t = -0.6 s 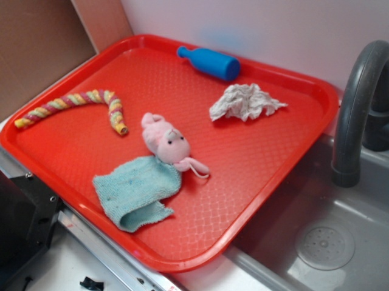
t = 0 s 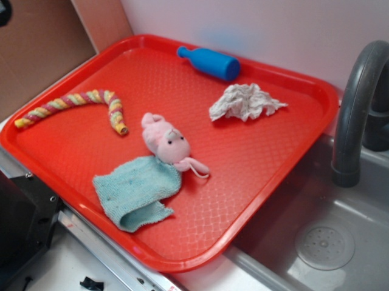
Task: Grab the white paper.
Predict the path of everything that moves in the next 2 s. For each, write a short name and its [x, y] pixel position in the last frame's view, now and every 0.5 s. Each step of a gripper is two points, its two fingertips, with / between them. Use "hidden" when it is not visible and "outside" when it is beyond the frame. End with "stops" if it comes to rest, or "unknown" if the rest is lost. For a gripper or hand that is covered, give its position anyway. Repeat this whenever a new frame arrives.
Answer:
black robot gripper: [4, 23]/[0, 0] [122, 54]/[78, 19] [211, 87]/[171, 50] [244, 112]/[208, 72] [265, 129]/[230, 89]

